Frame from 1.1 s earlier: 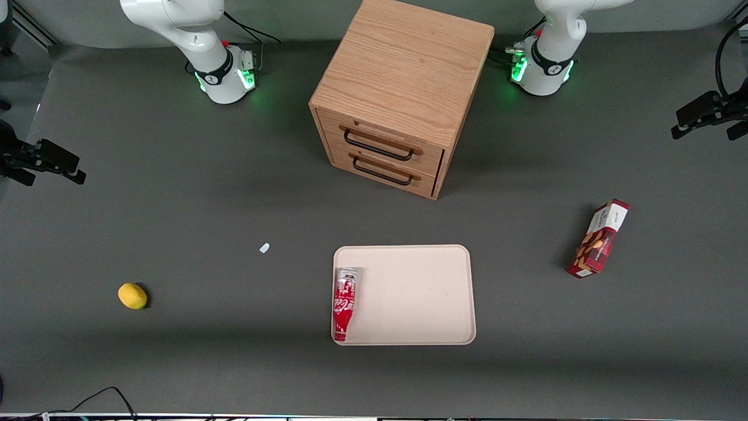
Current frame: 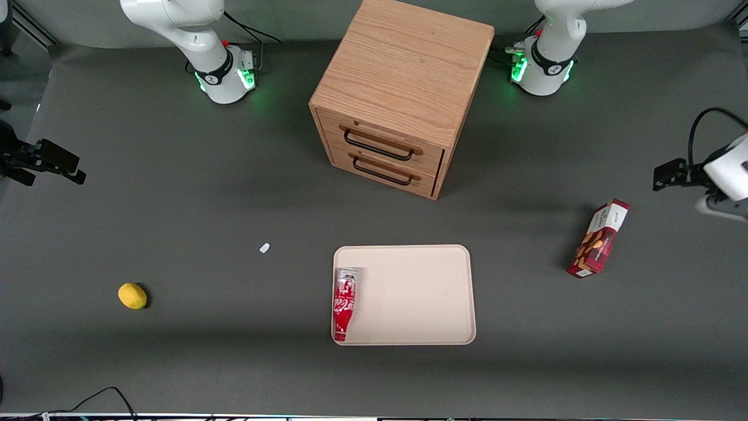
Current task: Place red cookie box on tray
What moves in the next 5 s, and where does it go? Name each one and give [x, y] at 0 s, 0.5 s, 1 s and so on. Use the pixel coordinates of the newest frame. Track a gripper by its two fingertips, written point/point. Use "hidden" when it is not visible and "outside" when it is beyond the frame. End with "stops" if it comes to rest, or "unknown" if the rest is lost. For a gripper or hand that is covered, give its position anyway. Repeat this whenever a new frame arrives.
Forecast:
red cookie box: [598, 239] [598, 239] [598, 239] [598, 239] [599, 239] [607, 238] [624, 234] [579, 234] [518, 252] [493, 270] [469, 287]
gripper: [656, 186]/[705, 195] [621, 221]/[660, 235] [595, 228]/[629, 243] [587, 233]/[619, 248] [593, 239]/[607, 245] [598, 241]/[602, 243] [623, 237]/[629, 239] [580, 237]/[586, 237] [519, 256]/[525, 256] [468, 279]/[473, 279] [467, 291]/[471, 291]

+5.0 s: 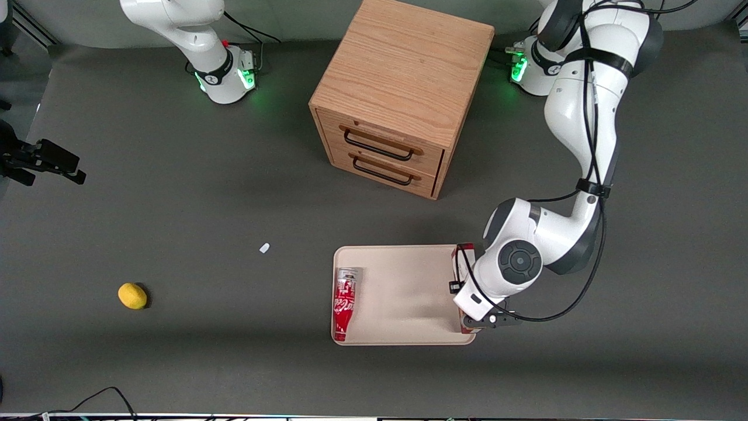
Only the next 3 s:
gripper: [466, 291]/[471, 291] [459, 294]/[468, 293] [446, 294]/[480, 293] [455, 298]/[491, 295] [550, 267]/[592, 260] [645, 191]/[695, 186] [663, 145]/[716, 141]

